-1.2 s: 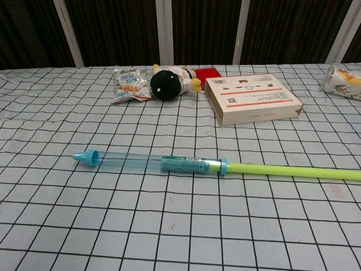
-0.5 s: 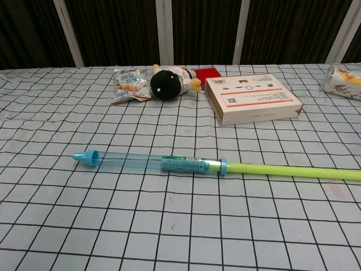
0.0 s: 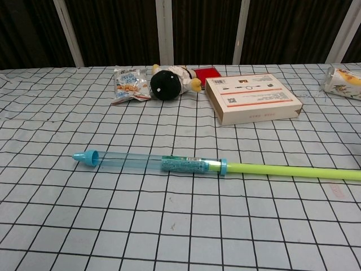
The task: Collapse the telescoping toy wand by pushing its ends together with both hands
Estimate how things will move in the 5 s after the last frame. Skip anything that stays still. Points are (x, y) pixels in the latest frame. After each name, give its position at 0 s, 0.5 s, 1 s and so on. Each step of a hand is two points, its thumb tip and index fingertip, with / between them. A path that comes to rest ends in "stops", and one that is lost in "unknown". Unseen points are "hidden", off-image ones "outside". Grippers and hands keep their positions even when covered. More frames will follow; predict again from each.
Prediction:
blue and green telescoping toy wand: (231, 168) (231, 168) (231, 168) (231, 167) (230, 166) (227, 164) (226, 163) (226, 163) (226, 162) (224, 159) (221, 156)
left robot hand: outside outside outside outside outside outside (40, 151)/(58, 119) (82, 162)/(92, 139) (88, 162)/(94, 146) (85, 159)/(89, 146) (81, 159)/(86, 144)
right robot hand: outside outside outside outside outside (360, 179)/(360, 165) (360, 177)/(360, 164) (360, 174)/(360, 161) (360, 174)/(360, 161) (360, 171)/(360, 159) (360, 167)/(357, 155)

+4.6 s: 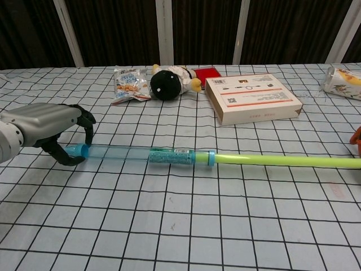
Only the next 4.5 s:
blue and green telescoping toy wand: (223, 159) (220, 156) (212, 153) (205, 152) (198, 154) (189, 153) (187, 154) (188, 166) (188, 175) (187, 176)
left robot hand: (83, 159)/(88, 146) (81, 159)/(86, 144) (75, 154)/(80, 141) (73, 155)/(79, 141) (76, 156)/(83, 142) (78, 155)/(84, 141) (81, 157)/(86, 142) (79, 165)/(94, 133) (64, 169)/(89, 115) outside
right robot hand: (360, 171)/(360, 158) (359, 167)/(356, 155) (334, 165)/(332, 152) (310, 163)/(309, 150) (290, 166)/(289, 152) (272, 165)/(271, 151) (266, 164)/(265, 151) (271, 162)/(255, 126) (304, 156)/(280, 106) outside

